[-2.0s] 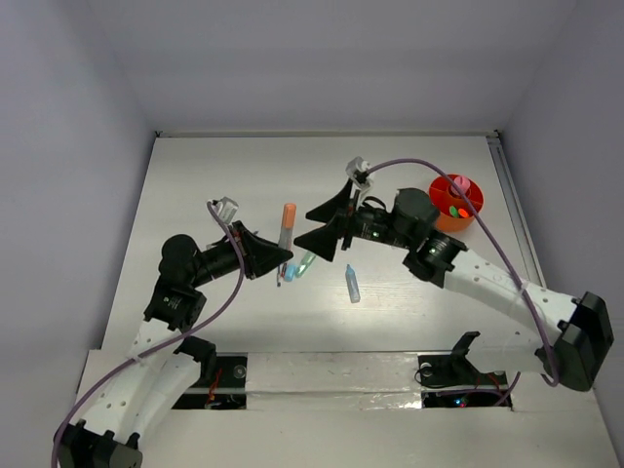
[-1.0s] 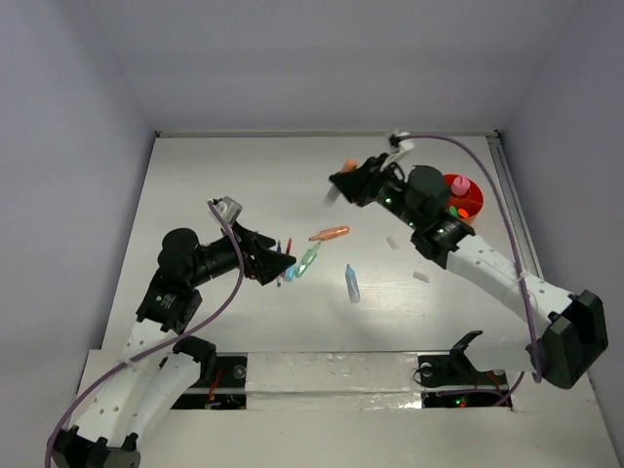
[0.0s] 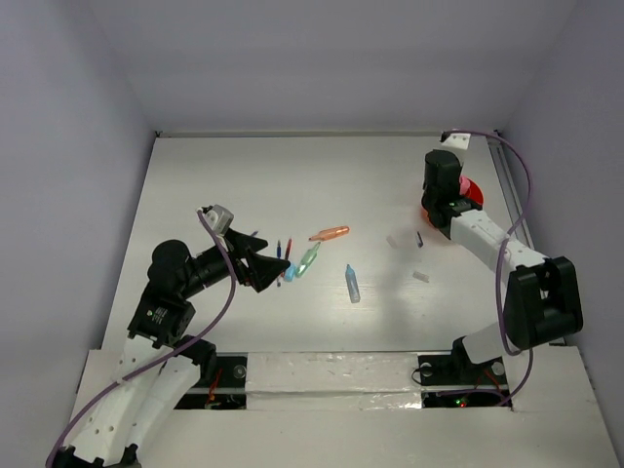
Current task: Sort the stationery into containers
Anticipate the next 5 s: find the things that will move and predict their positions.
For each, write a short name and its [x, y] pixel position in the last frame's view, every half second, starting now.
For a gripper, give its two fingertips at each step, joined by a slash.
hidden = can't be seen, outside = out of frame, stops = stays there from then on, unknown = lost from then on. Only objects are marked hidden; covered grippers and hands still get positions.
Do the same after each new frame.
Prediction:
robot's left gripper: [269, 242]/[290, 261] [268, 242]/[290, 260] [267, 242]/[289, 260] [267, 241]/[289, 260] [257, 236]/[282, 250] [233, 226]/[265, 234] [232, 227]/[264, 234] [232, 227]/[264, 234] [232, 227]/[264, 235] [238, 228]/[268, 239] [246, 231]/[274, 245]
robot's right gripper: [441, 171]/[448, 173] [440, 176]/[447, 177] [441, 181]/[448, 182] [430, 177]/[454, 179] [328, 220]/[339, 214] [283, 278]/[294, 256] [287, 285]/[298, 262] [285, 281]/[293, 266] [288, 268]/[298, 255] [353, 240]/[369, 240] [364, 257]/[379, 261]

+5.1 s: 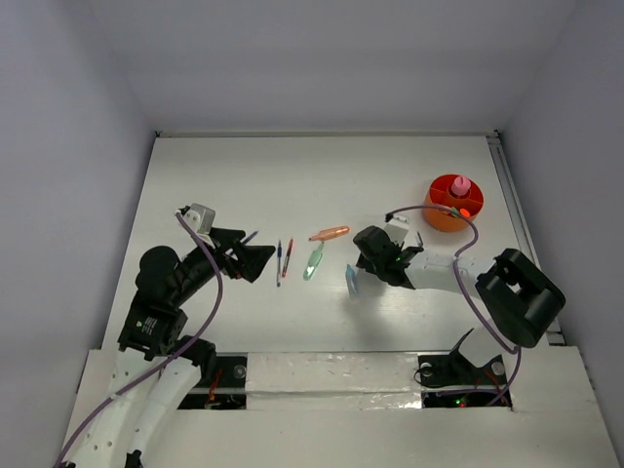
blue highlighter: [352, 284] [352, 284] [352, 284] [352, 284] [352, 284] [352, 284] [352, 281] [348, 252] [341, 253] [339, 254] [337, 257]
robot's left gripper: [246, 232]/[275, 246] [246, 232]/[275, 246] [246, 232]/[275, 246] [246, 232]/[275, 246] [246, 232]/[275, 246] [248, 232]/[277, 245] [273, 254]/[291, 260] [314, 276]/[329, 282] [333, 264]/[345, 268] [341, 261]/[345, 262] [340, 259]/[343, 260]
robot's right gripper: [364, 257]/[378, 262] [361, 254]/[374, 258] [361, 266]/[361, 266] [358, 258]/[358, 258] [357, 251]/[361, 251] [338, 271]/[358, 268] [350, 274]/[355, 273] [344, 242]/[351, 241] [332, 241]/[339, 241] [333, 244]/[339, 244] [334, 241]/[355, 239]

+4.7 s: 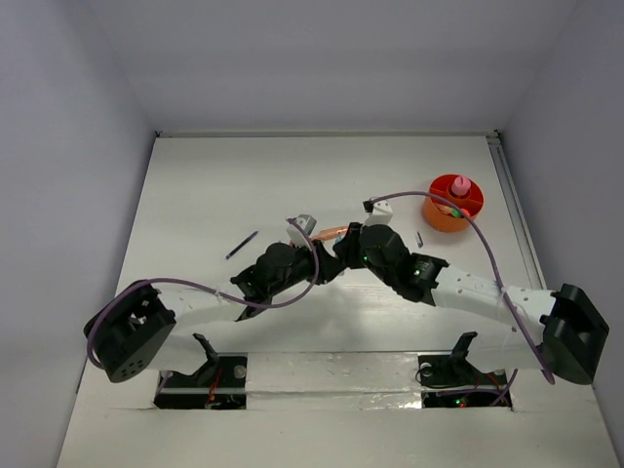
blue highlighter cap: hidden hidden hidden hidden [370, 255] [362, 245] [346, 228] stops
blue highlighter: [340, 254] [335, 259] [331, 263] [328, 267] [330, 271] [334, 269] [340, 255] [341, 254] [342, 251] stops
robot's left gripper: [342, 262]/[345, 263] [335, 264]/[338, 266] [331, 268]/[334, 270] [327, 276]/[330, 278] [331, 280]/[333, 282] [337, 277]/[339, 278] [341, 266]/[344, 267] [342, 264]/[345, 265] [342, 258]/[345, 259] [342, 253]/[345, 255] [346, 255]/[349, 256]
robot's right gripper: [334, 245]/[341, 245] [358, 225]/[373, 224] [358, 254]/[378, 251] [361, 256]/[376, 254] [364, 251]/[370, 250] [361, 219]/[367, 219] [343, 219]/[349, 219] [343, 218]/[350, 218] [340, 221]/[346, 222] [340, 223]/[346, 223] [343, 226]/[349, 226]

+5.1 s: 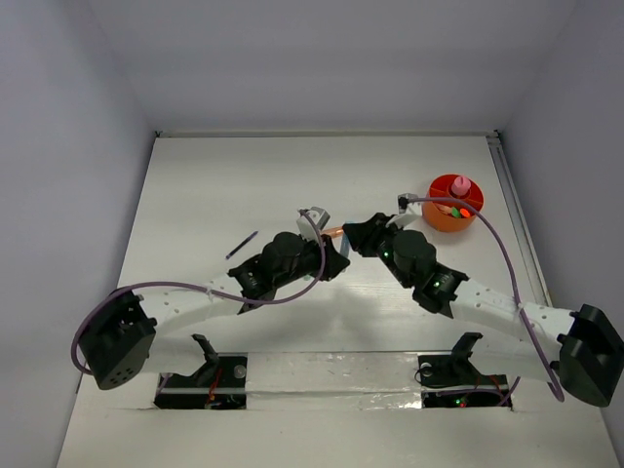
blue highlighter cap: [347, 229] [342, 227] [332, 229] [327, 228] [344, 203] hidden hidden hidden hidden hidden hidden
blue highlighter: [344, 250] [337, 247] [327, 248] [322, 247] [340, 222] [400, 196] hidden hidden hidden hidden hidden
robot's left gripper: [345, 257]/[348, 258] [336, 255]/[340, 257] [325, 258]/[328, 259] [317, 256]/[320, 258] [324, 226]/[336, 232] [306, 227]/[332, 243] [303, 236]/[328, 253] stops
robot's right gripper: [342, 228]/[348, 228] [334, 230]/[340, 229] [322, 233]/[327, 233] [317, 232]/[322, 232] [339, 197]/[345, 197] [410, 159]/[418, 161] [447, 156]/[455, 158] [448, 154]/[456, 156] [445, 166]/[453, 168] [446, 167]/[456, 170] [442, 177]/[455, 180]

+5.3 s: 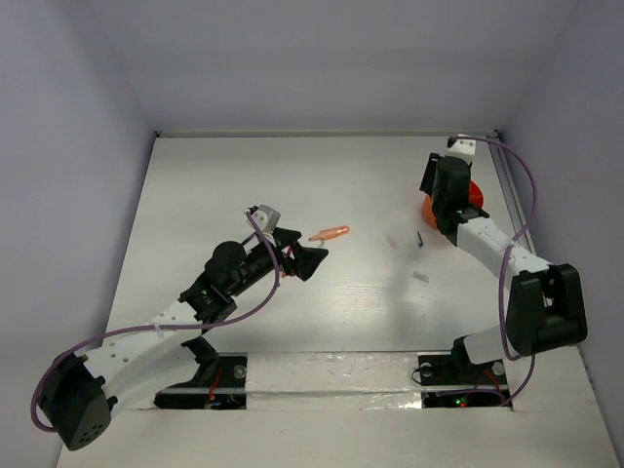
grey highlighter with orange cap: hidden [450, 213] [451, 213] hidden [477, 189] stops
blue highlighter cap: hidden [443, 208] [443, 206] hidden [485, 187] stops
blue highlighter: hidden [443, 212] [443, 211] hidden [481, 195] stops
robot's left gripper: [301, 232]/[327, 249] [300, 233]/[326, 249] [300, 232]/[326, 249] [301, 233]/[327, 250] [301, 233]/[327, 250] [301, 233]/[327, 249] [294, 231]/[322, 245] [281, 228]/[311, 238] [285, 231]/[315, 241] [274, 227]/[306, 235] [267, 226]/[299, 231]
robot's right gripper: [432, 172]/[449, 176] [411, 176]/[435, 179] [406, 186]/[430, 188] [414, 197]/[440, 200] [415, 200]/[442, 204] [411, 198]/[439, 202] [362, 220]/[365, 220] [348, 247]/[364, 244] [383, 240]/[396, 241] [315, 273]/[339, 266] [298, 273]/[325, 267]

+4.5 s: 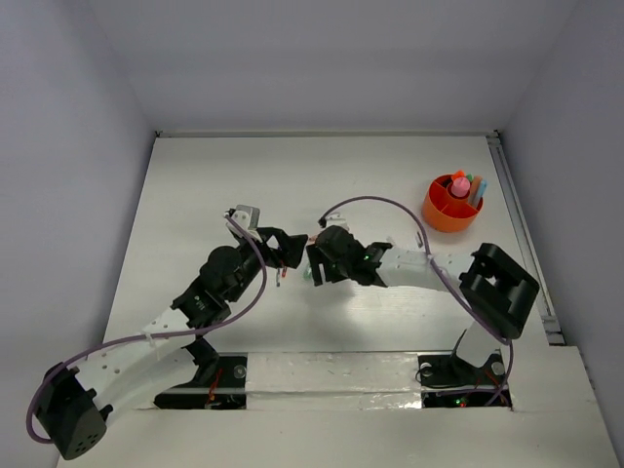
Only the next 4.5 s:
translucent green highlighter: [313, 261] hidden hidden hidden [336, 261] [333, 257] [326, 245] [323, 255] stops
robot's left gripper: [274, 227]/[306, 235] [267, 226]/[299, 231] [268, 227]/[301, 232] [278, 233]/[309, 238] [308, 247]/[328, 251] [307, 241]/[322, 248] [298, 247]/[313, 259] [304, 248]/[317, 262] [312, 253]/[318, 260] [313, 254]/[316, 257]
robot's right gripper: [315, 273]/[339, 266] [298, 273]/[325, 267] [313, 269]/[326, 267] [329, 275]/[336, 274] [336, 271]/[342, 269] [337, 268]/[344, 265] [333, 259]/[339, 255] [332, 268]/[338, 264] stops

